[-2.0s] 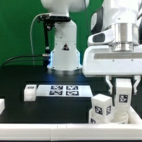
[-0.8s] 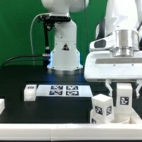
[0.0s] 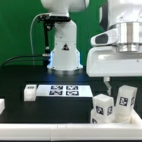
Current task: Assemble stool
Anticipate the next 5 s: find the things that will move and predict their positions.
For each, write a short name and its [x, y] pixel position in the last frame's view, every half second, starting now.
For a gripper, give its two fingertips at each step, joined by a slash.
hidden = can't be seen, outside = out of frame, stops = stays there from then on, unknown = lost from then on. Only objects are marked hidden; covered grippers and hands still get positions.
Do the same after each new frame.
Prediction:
white stool leg: [126, 103] [126, 103] [126, 103] [126, 103] [127, 104] [127, 105] [128, 106] stops
white stool leg: [104, 109] [104, 109] [104, 109] [104, 109] [101, 108] stops
gripper: [115, 95]/outside [114, 96]/[141, 97] [116, 98]/[141, 101] [119, 99]/[136, 102] [124, 101]/[130, 104] [128, 101]/[127, 105] [127, 95]/[129, 100] [120, 86]/[140, 87] [122, 86]/outside [117, 87]/outside [126, 91]/outside

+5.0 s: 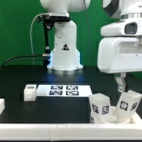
white stool leg: [128, 106] [127, 106] [127, 106] [126, 105] [124, 106] [123, 106] [122, 106] [121, 105] [119, 105] stops
white stool leg: [101, 108] [102, 108] [103, 109] [104, 109] [102, 108] [101, 107] [100, 106] [99, 106] [98, 107] stops
gripper: [126, 91]/outside [121, 99]/[141, 96] [121, 101]/[138, 99] [120, 97]/[134, 99] [117, 98]/[130, 101] [119, 96]/[122, 101] [121, 96]/[120, 100] [124, 96]/[121, 98] [120, 88]/[128, 95] [114, 86]/[132, 91] [113, 87]/[140, 88]

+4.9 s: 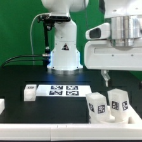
white stool leg: [119, 105] [119, 105] [119, 105] [120, 105] [120, 105] [120, 105] [123, 105] [125, 105] [127, 105] [127, 105] [126, 106]
white stool leg: [98, 107] [98, 107] [98, 107] [98, 107] [98, 107] [98, 107] [99, 106] [100, 105] [101, 104] [99, 106] [98, 108]
gripper: [112, 86]/[138, 88] [114, 87]/[141, 88] [121, 89]/[137, 87] [114, 86]/[130, 84] [113, 97]/[133, 96] [113, 102]/[131, 102] [116, 102]/[129, 102] [119, 100]/[132, 103] [123, 100]/[132, 103] [128, 100]/[127, 103] [127, 97]/[129, 104]

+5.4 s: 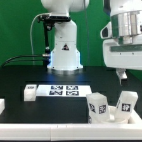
white stool leg: [126, 106] [126, 106] [126, 106] [126, 106] [126, 106] [126, 106] [125, 107] [127, 107] [119, 104] [111, 104] [103, 107]
white stool leg: [98, 108] [98, 108] [98, 108] [98, 108] [98, 108] [98, 108] [98, 105] [97, 100] [100, 94] [105, 93] [103, 95]
round white stool seat: [109, 118] [109, 118] [109, 118] [109, 118] [109, 118] [109, 118] [108, 117] [110, 116] [110, 113] [110, 114] [109, 116]
gripper: [126, 86]/outside [123, 87]/outside [121, 89]/outside [125, 90]/outside [127, 92]/[139, 87] [129, 104]/[130, 97] [127, 105]/[128, 101] [123, 106]/[132, 104] [113, 101]/[127, 102] [107, 100]/[120, 104] [97, 101]/[107, 107]

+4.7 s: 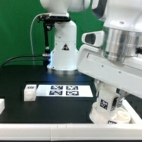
white stool leg: [107, 104] [101, 109] stops
white stool leg: [107, 93] [101, 97] [99, 98] stops
round white stool seat: [110, 114] [109, 117] [108, 118] stops
white stool leg: [30, 93] [30, 93] [30, 93] [30, 93] [30, 93] [30, 93] [30, 93] [30, 93] [30, 93] [30, 93] [34, 92]
gripper: [103, 99]/[115, 105] [96, 100]/[108, 107] [80, 81]/[100, 89] [78, 81]/[99, 88] [61, 79]/[83, 85] [56, 81]/[81, 84] [34, 83]/[56, 86] [34, 84]/[56, 86] [24, 83]/[45, 84] [19, 85]/[39, 84] [21, 92]/[39, 92]

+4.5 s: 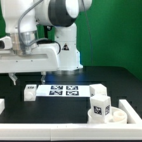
white stool leg: [30, 93] [34, 92] [37, 92] [42, 92] [47, 93] [52, 95] [42, 93] [36, 93] [35, 94] [36, 94] [36, 94]
gripper: [19, 85]/[39, 84] [21, 92]/[39, 92] [24, 92]/[36, 93] [36, 92]/[46, 91] [36, 94]/[45, 91] [47, 98]/[51, 94] [41, 97]/[37, 93] [37, 96]/[31, 92] [37, 97]/[26, 91] [35, 92]/[29, 84] [33, 92]/[34, 84]

